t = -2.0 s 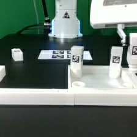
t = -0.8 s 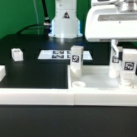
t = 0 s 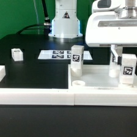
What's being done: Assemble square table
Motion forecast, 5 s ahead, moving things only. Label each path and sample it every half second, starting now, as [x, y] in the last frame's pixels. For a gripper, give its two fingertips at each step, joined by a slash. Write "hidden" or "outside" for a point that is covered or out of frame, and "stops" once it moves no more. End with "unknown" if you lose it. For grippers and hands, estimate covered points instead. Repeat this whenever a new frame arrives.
gripper: [122, 64]/[135, 64] [115, 64]/outside [114, 63]/outside [104, 50]/[134, 51] [112, 45]/outside [115, 47]/outside [111, 56]/outside [110, 61]/outside [118, 61]/[131, 62] [121, 60]/[129, 63] [128, 61]/[130, 62]

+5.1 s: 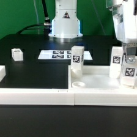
gripper: [128, 60]/[130, 62] [127, 60]/[132, 63] [125, 59]/[134, 63] [121, 59]/outside [118, 62]/outside [113, 65]/outside [121, 65]/[133, 67] [122, 65]/[129, 68] [127, 64]/[128, 67] [123, 63]/outside [117, 64]/outside

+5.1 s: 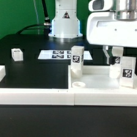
gripper: [114, 64]/outside [118, 66]/[136, 68] [120, 66]/[130, 69] [127, 65]/[126, 68] [126, 64]/[131, 70] [124, 64]/outside [114, 66]/outside [121, 67]/[133, 70] [120, 67]/[128, 70] [125, 64]/[126, 68] [127, 66]/[125, 69]

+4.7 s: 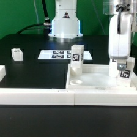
white table leg: [126, 72] [129, 73] [128, 73] [127, 73] [127, 73] [127, 73] [128, 73] [129, 72] [127, 72] stops
gripper: [123, 64]/[123, 68] [129, 65]/[126, 69] [130, 65]/[131, 71] [125, 64]/outside [113, 65]/outside [121, 66]/[130, 69] [124, 65]/[126, 68] [126, 64]/[124, 67] [123, 58]/[124, 63] [118, 42]/[120, 44] [118, 42]/[119, 45]

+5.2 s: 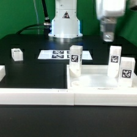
gripper: [104, 38]/[107, 39] [79, 28]/[88, 27] [63, 33]/[79, 32] [38, 38]/[58, 39] [26, 37]/[49, 38] [19, 40]/[41, 39] [16, 44]/[37, 42] [20, 49]/[40, 47] [10, 50]/[29, 46] [10, 51]/[29, 48] [7, 52]/[25, 51]

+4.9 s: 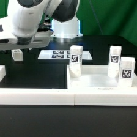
white table leg: [17, 55] [17, 55] [17, 55] [20, 54] [21, 51] [29, 36] [36, 29] [44, 21] [37, 15] [68, 42] [77, 27]
gripper: [7, 52]/[25, 51] [9, 52]/[27, 51] [11, 54]/[28, 53] [15, 54]/[23, 53] [15, 52]/[23, 51] [22, 37]/[31, 37] [25, 32]/[34, 32] [37, 15]/[49, 16] [30, 10]/[42, 11] [62, 33]/[75, 34] [72, 21]/[85, 22]

